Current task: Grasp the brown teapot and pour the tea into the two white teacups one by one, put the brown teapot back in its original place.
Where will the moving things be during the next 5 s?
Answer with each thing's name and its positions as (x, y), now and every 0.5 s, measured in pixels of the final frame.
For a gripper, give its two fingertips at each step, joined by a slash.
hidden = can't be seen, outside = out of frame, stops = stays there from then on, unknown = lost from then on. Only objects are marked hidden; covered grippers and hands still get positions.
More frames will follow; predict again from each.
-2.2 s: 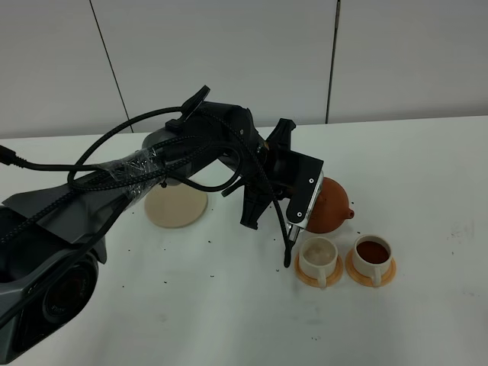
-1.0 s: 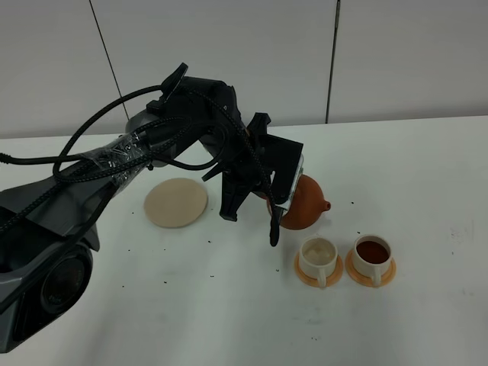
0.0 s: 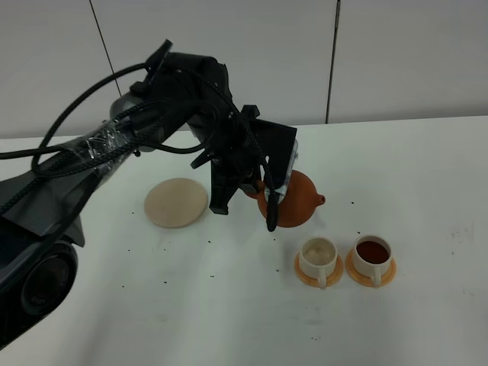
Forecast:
brown teapot: (287, 198) (273, 203) (280, 208) (270, 224) (265, 222) (262, 218) (265, 216) (275, 220) (275, 223) stops
black robot gripper: (251, 192)/(254, 186) (237, 199)/(240, 193) (243, 205)/(245, 199) (233, 221)/(235, 215) (229, 217)/(231, 211) (227, 213)/(229, 207) (230, 210)/(233, 204) (242, 212)/(245, 205) (244, 211)/(247, 205) stops

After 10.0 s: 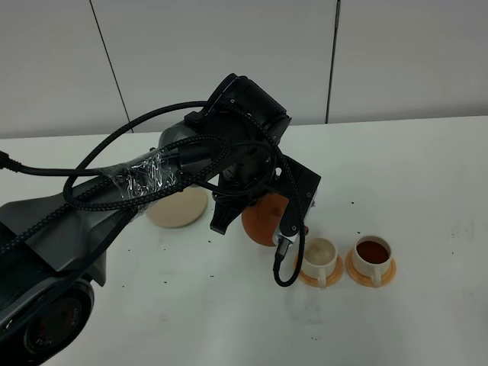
brown teapot: (271, 216) (274, 213) (280, 214) (283, 216) (281, 217) (279, 217) (277, 216) (277, 216) (278, 219) (283, 213) (285, 212)
black robot gripper: (242, 201)/(246, 194) (247, 195)/(250, 189) (255, 193)/(259, 187) (261, 192)/(264, 187) (260, 192)/(263, 186) (259, 191)/(262, 186) (258, 189)/(261, 183) (260, 188)/(263, 183) (263, 190)/(266, 185) (268, 185)/(271, 180) (269, 185)/(273, 179)

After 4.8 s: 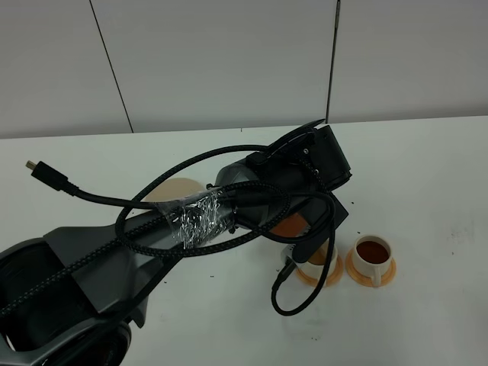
brown teapot: (284, 212) (285, 212) (286, 214) (288, 215) (287, 216) (288, 213) (289, 213) (291, 213) (292, 213) stops
black robot gripper: (269, 185)/(272, 179) (270, 185)/(273, 179) (272, 186)/(275, 180) (273, 187)/(276, 182) (273, 188)/(276, 182) (276, 185)/(279, 179) (277, 185)/(280, 179) (280, 184)/(283, 179) (283, 184)/(286, 179) (285, 184)/(288, 179) (289, 184)/(292, 178)

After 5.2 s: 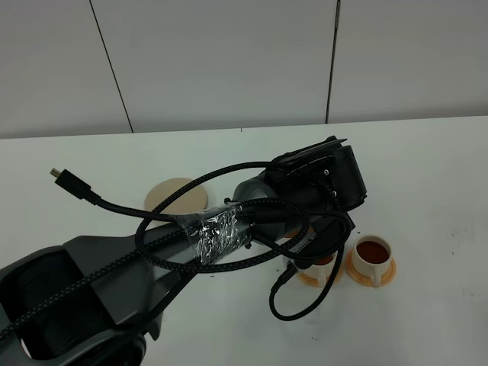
black robot gripper: (290, 184)/(293, 178) (294, 185)/(297, 179) (299, 185)/(302, 180) (299, 185)/(303, 180) (300, 186)/(303, 180) (300, 186)/(303, 181) (301, 186)/(304, 181) (302, 187)/(305, 181) (302, 187)/(305, 181) (301, 188)/(304, 182) (297, 189)/(300, 183)

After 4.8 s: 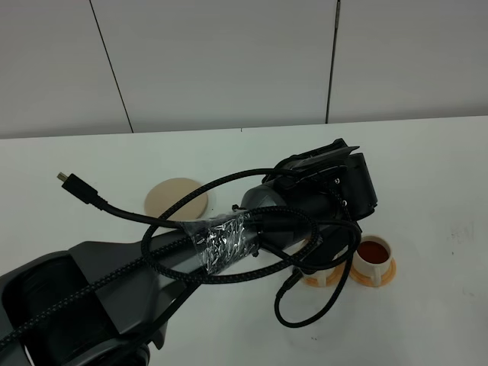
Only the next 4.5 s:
brown teapot: hidden (301, 217) (292, 213) (274, 223) (263, 230) (263, 232) (264, 234) (264, 230) (265, 225) (265, 224)
black robot gripper: (300, 189)/(303, 184) (292, 188)/(295, 183) (271, 190)/(274, 185) (247, 209)/(250, 203) (232, 222)/(235, 216) (232, 227)/(235, 221) (232, 232)/(234, 226) (231, 229)/(233, 223) (230, 225)/(233, 218) (231, 224)/(233, 218)

